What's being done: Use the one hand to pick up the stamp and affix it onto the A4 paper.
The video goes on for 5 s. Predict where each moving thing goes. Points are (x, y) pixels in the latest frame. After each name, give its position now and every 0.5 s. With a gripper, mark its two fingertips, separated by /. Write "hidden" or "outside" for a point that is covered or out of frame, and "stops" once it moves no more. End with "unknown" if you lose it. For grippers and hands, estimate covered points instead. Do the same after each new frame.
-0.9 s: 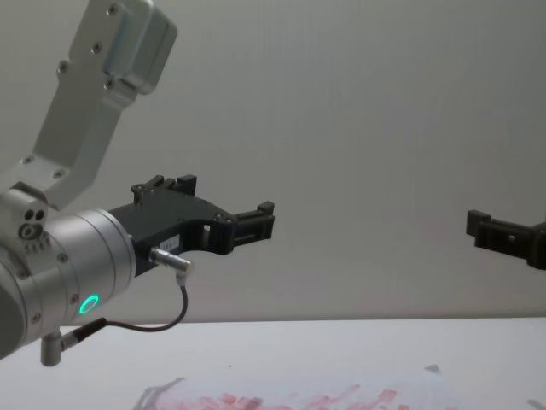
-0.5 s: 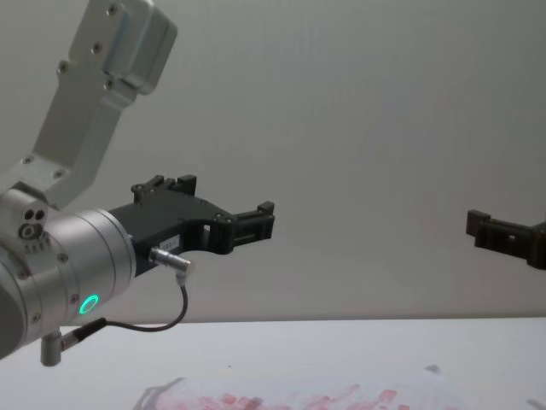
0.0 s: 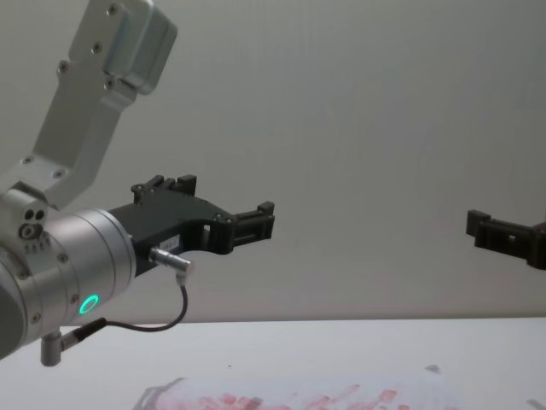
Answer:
brown wooden stamp: hidden hidden hidden hidden hidden hidden hidden hidden hidden (518, 319) (451, 354)
right gripper: (473, 222)/(544, 196) (486, 231)/(544, 206) outside outside outside outside outside outside outside (498, 306)/(525, 299) (430, 342)/(457, 336)

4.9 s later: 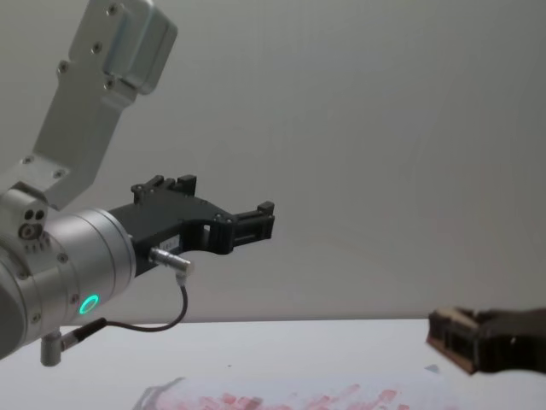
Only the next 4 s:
brown wooden stamp: (455, 340) (438, 408) (431, 406) (440, 360) (508, 313) hidden hidden hidden hidden
right gripper: (433, 325)/(461, 319) (416, 408)/(444, 401) (410, 400)/(438, 393) (418, 349)/(446, 343) (497, 297)/(511, 292) outside outside outside outside

